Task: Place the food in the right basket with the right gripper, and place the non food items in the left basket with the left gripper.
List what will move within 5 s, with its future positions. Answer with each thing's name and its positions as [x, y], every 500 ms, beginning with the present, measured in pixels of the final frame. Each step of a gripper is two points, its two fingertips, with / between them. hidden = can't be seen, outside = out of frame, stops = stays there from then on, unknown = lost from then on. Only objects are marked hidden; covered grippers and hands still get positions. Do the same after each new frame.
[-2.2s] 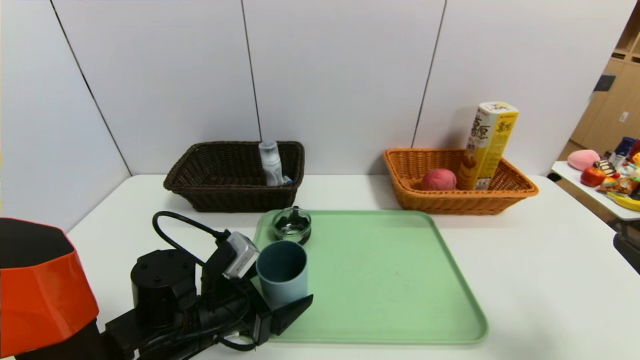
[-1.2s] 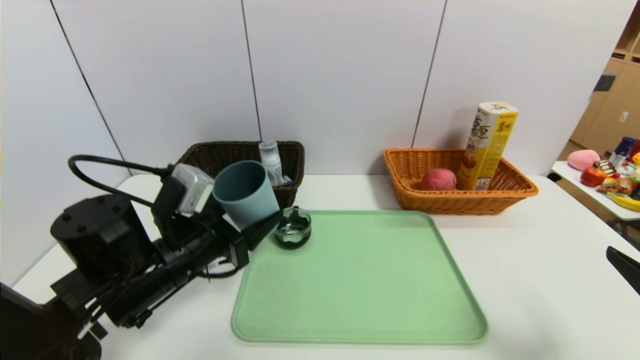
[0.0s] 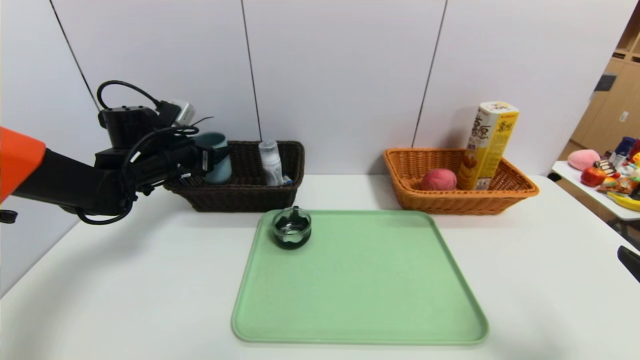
light blue cup: [213, 158] [222, 164] [229, 170] stops
glass cup with black base: [292, 228] [292, 228] [292, 228] [292, 228] [292, 228] [292, 228] [292, 228] [292, 228] [293, 227] [274, 208] [241, 177]
left gripper: [196, 144]/[231, 149] [214, 141]/[251, 152] [232, 148]/[271, 165] [246, 196]/[289, 224] [255, 219]/[292, 246] [264, 225]/[299, 250] [272, 217]/[306, 242] [278, 214]/[313, 238] [280, 217]/[313, 237] [261, 200]/[293, 216] [229, 171]/[260, 182]
right gripper: [619, 247]/[639, 234] [616, 250]/[639, 237] [615, 253]/[639, 239] [617, 255]/[639, 241] [615, 259]/[639, 245] stops

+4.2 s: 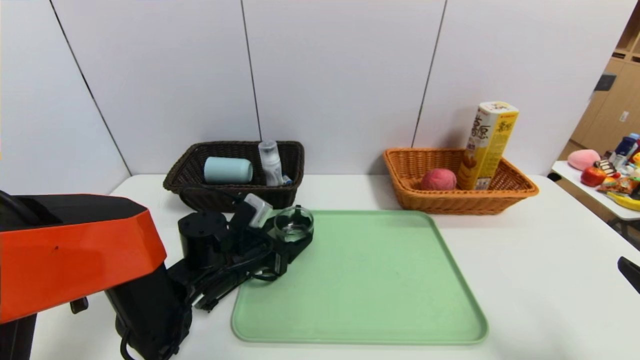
glass cup with black base: [294, 227] [261, 196] [227, 165] [207, 148] [212, 161] [212, 170] [212, 178] [212, 184] stops
left gripper: [281, 218]/[312, 236] [248, 188]/[280, 202] [216, 159]/[247, 168] [196, 143]/[228, 150] [196, 157]/[227, 164] [149, 180]/[194, 190] [103, 204]/[160, 216] [72, 219]/[137, 233] outside outside outside

